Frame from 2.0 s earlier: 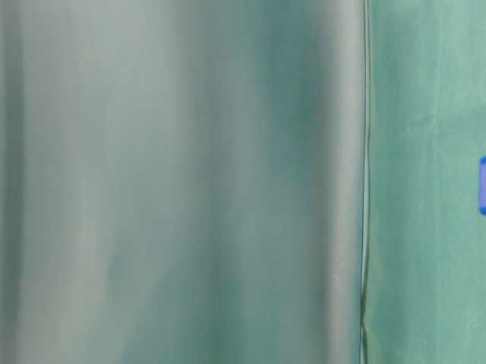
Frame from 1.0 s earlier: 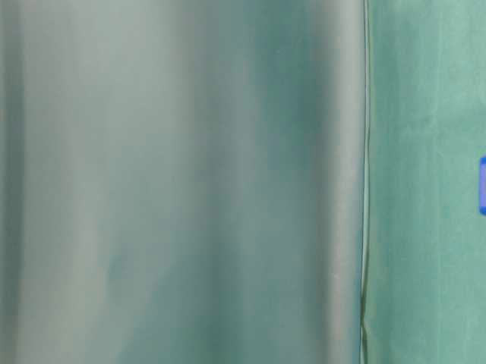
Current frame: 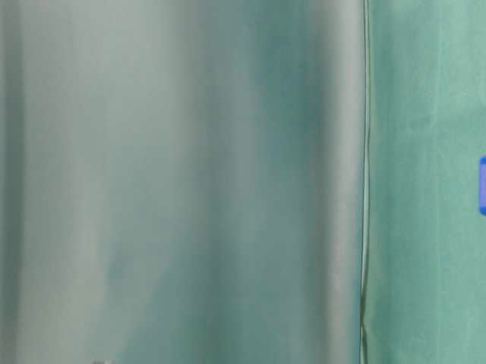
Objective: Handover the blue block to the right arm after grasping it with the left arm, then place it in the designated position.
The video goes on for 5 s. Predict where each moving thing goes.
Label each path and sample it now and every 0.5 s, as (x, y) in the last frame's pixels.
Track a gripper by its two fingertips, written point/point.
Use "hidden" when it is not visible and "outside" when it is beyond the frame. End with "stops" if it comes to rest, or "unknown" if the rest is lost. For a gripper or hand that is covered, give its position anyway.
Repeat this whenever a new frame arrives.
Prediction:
left gripper: outside (73, 240)/(100, 230) (113, 219)/(132, 212) (152, 199)/(163, 193) (169, 193)/(177, 187) (170, 196)/(178, 189) (171, 195)/(178, 190) (172, 195)/(179, 190) (240, 205)/(236, 195) (413, 206)/(407, 196) (484, 198)/(484, 189)

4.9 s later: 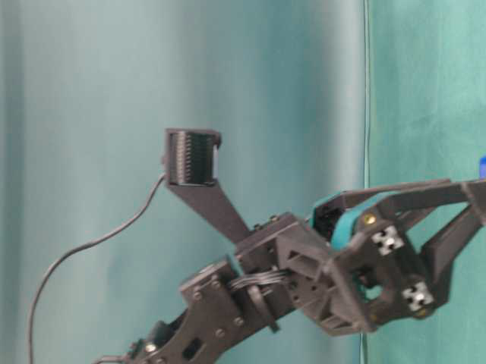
blue block: (483, 186) (483, 186) (483, 186) (481, 186) (440, 191) (274, 180) (159, 192) (144, 194) stops
left gripper: (484, 199)/(484, 190) (484, 195)/(484, 187) (484, 192)/(484, 186) (484, 190)/(484, 185) (475, 186)/(469, 183) (311, 171)/(305, 165) (191, 183)/(195, 181) (174, 186)/(180, 184) stops

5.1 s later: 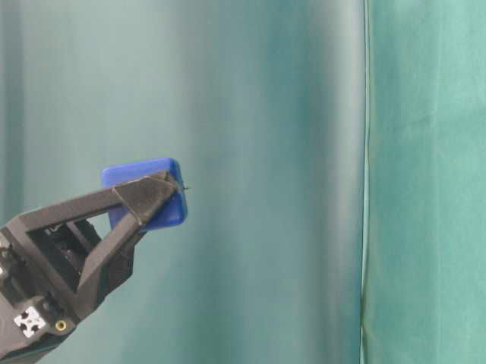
blue block: (144, 194) (121, 191) (74, 216) (27, 241) stops
left gripper: (175, 186)/(181, 184) (149, 179)/(159, 179) (84, 199)/(106, 198) (20, 219)/(53, 216) stops

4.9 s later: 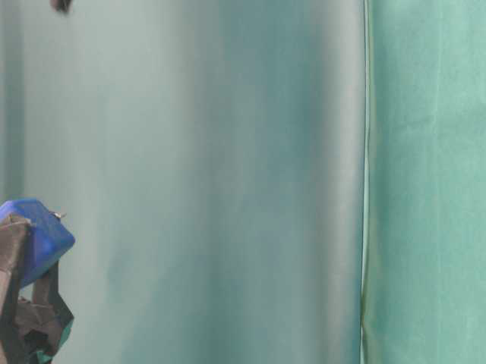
blue block: (28, 241) (28, 241) (28, 241) (27, 241) (29, 239) (30, 239) (30, 239) (33, 221) (32, 151) (36, 134) (34, 133)
left gripper: (21, 219)/(54, 216) (21, 219)/(54, 216) (21, 219)/(55, 216) (22, 218)/(55, 215) (27, 215)/(60, 214) (29, 215)/(61, 213) (26, 216)/(62, 212) (16, 230)/(65, 217) (24, 259)/(69, 242) (27, 259)/(71, 243) (28, 259)/(71, 243)
right gripper: (62, 11)/(0, 23) (52, 149)/(0, 161) (61, 211)/(0, 222) (71, 272)/(0, 282) (75, 269)/(0, 278) (76, 268)/(0, 278) (77, 267)/(0, 277) (81, 246)/(0, 257) (77, 174)/(0, 189) (59, 159)/(8, 176) (15, 165)/(38, 162)

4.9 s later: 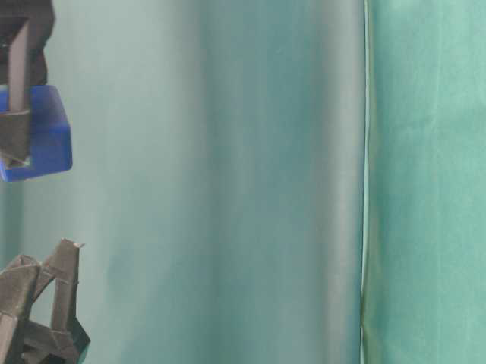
blue block: (33, 133) (36, 132) (36, 132) (36, 132) (38, 132) (69, 119) (100, 106) (154, 105) (288, 147) (407, 183) (464, 198)
right gripper: (17, 165)/(36, 163) (9, 167)/(46, 157) (9, 167)/(46, 157) (10, 167)/(46, 157) (12, 167)/(48, 157) (53, 155)/(81, 146) (93, 143)/(115, 134) (157, 143)/(169, 135) (303, 186)/(300, 178) (433, 224)/(419, 217) (484, 243)/(479, 236)

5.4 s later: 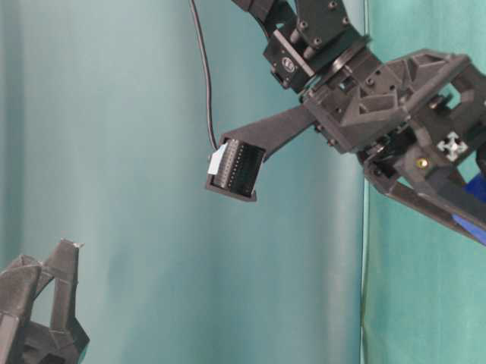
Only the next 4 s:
blue block: (474, 209) (474, 209) (475, 198) (478, 180) (480, 165) stops
right gripper: (484, 259)/(484, 252) (484, 259)/(484, 252) (439, 247)/(438, 239) (358, 225)/(355, 217) (259, 197)/(256, 189) (101, 143)/(114, 143) (39, 118)/(63, 127) (42, 115)/(66, 124) (49, 114)/(72, 123)

